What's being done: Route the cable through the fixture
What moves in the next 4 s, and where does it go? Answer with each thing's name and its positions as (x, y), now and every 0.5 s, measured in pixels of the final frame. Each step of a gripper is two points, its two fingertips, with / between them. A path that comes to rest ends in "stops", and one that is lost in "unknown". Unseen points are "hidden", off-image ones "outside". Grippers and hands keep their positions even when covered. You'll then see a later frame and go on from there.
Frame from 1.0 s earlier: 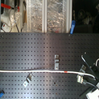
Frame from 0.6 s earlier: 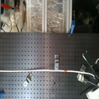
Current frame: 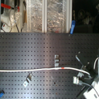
white cable with red marker: (46, 69) (44, 68) (43, 68) (42, 68) (42, 68) (41, 68) (41, 68) (41, 68) (39, 68)
robot's right gripper: (86, 75)/(87, 75) (81, 73)/(82, 72) (81, 73)/(81, 72) (80, 71)/(81, 71) (80, 71)/(81, 70) (80, 70)/(80, 70) (79, 68)/(80, 68) (78, 66)/(79, 66) (75, 66)/(76, 66)

